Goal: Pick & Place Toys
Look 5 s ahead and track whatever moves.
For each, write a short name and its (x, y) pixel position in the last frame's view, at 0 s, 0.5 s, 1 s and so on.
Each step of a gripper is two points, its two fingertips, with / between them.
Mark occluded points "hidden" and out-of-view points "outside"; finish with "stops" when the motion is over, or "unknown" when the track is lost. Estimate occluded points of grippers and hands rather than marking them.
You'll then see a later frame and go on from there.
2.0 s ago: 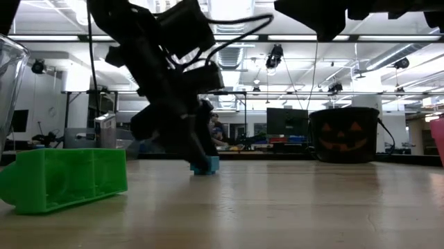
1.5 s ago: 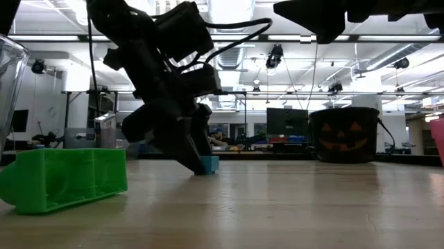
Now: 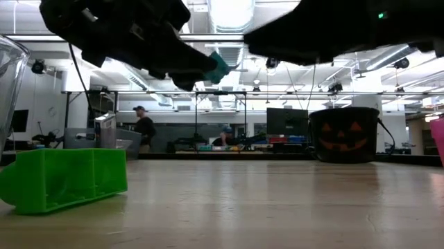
small teal toy block: (214, 68) (209, 75) (205, 79) (204, 83) (205, 86) (208, 94) (192, 78) (228, 21) (300, 12) hidden hidden
robot's left gripper: (223, 71)/(216, 65) (217, 84)/(210, 75) (213, 90)/(206, 81) (213, 90)/(205, 81) (214, 88)/(204, 78) (222, 59)/(193, 42) (183, 29)/(163, 14) (174, 35)/(155, 21) (174, 36)/(156, 23) stops
robot's right gripper: (245, 39)/(250, 50) (213, 87)/(224, 72) (199, 95)/(211, 72) (203, 90)/(207, 81) (204, 88)/(207, 80) (209, 91)/(211, 85) (191, 78)/(192, 76) outside/(209, 1) outside/(353, 6) outside outside

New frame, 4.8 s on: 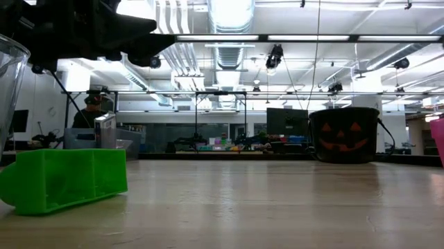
robot's left gripper: (174, 38)/(156, 25) (174, 38)/(156, 26) (174, 39)/(156, 26) (174, 40)/(156, 28) (172, 54)/(151, 43) (150, 63)/(105, 51) (154, 83)/(106, 75) (135, 79)/(133, 79) (105, 90)/(105, 90) (90, 98)/(90, 98) (106, 99)/(106, 99)
robot's right gripper: outside outside outside outside outside outside/(249, 13) outside/(250, 17) (261, 5)/(251, 26) (258, 12)/(254, 20) (253, 18)/(253, 18) (258, 17)/(257, 17)

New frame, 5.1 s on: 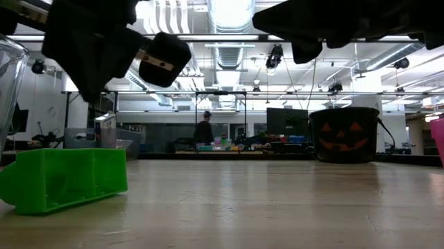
long green toy block: (64, 180) (64, 180) (64, 180) (105, 176) (147, 173) stops
clear plastic bin: (10, 90) (10, 90) (10, 95) (31, 104) (51, 112) stops
robot's left gripper: (96, 100)/(96, 100) (92, 130)/(92, 130) (84, 150)/(84, 150) (171, 147)/(171, 147) (196, 111)/(196, 111) (226, 38)/(226, 38) (198, 35)/(198, 35) (156, 53)/(147, 49) (148, 58)/(138, 53) stops
robot's right gripper: (257, 19)/(257, 20) (257, 12)/(257, 13) (258, 16)/(258, 17) (261, 18)/(261, 19) (262, 17)/(262, 17) (267, 11)/(267, 12) (263, 46)/(263, 47) (230, 39)/(227, 57) (205, 126)/(190, 121) (196, 171)/(164, 150) (185, 186)/(149, 159)

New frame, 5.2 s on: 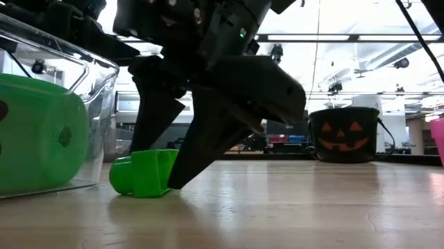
long green toy block: (147, 173) (152, 174) (179, 178) (185, 182) (185, 182) (185, 182) (185, 182) (187, 181) (186, 171) (180, 158) hidden
robot's right gripper: (173, 182)/(138, 153) (191, 189)/(147, 162) (209, 190)/(193, 183) (233, 183)/(233, 183) (240, 102)/(238, 104) (189, 23)/(192, 83) (140, 123)/(180, 154) (156, 213)/(197, 199) (198, 200)/(207, 194) (93, 24)/(107, 63) outside

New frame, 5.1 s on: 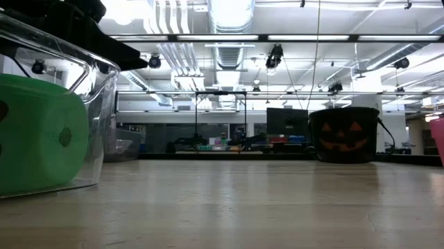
robot's left gripper: (147, 63)/(140, 55) (145, 69)/(137, 62) (134, 47)/(116, 35) (116, 44)/(97, 31) (113, 58)/(97, 48) (114, 66)/(102, 60) (114, 68)/(102, 62) (113, 73)/(101, 68) stops

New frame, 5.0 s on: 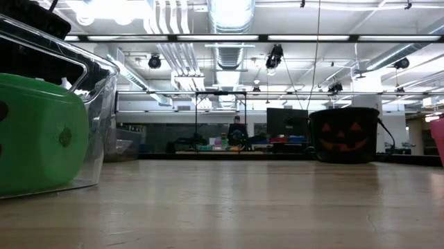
robot's left gripper: (113, 74)/(101, 69) (113, 74)/(101, 69) (113, 74)/(101, 69) (113, 74)/(101, 69) (113, 73)/(101, 71) (113, 73)/(101, 71) (115, 76)/(105, 69) (113, 74)/(100, 65) (122, 74)/(114, 64) (121, 75)/(111, 65) (121, 75)/(111, 65)
robot's right gripper: outside outside outside outside outside (360, 25)/(338, 48) (362, 52)/(347, 69) (359, 54)/(347, 68) (360, 53)/(347, 68) (359, 60)/(346, 72) (358, 66)/(345, 76)

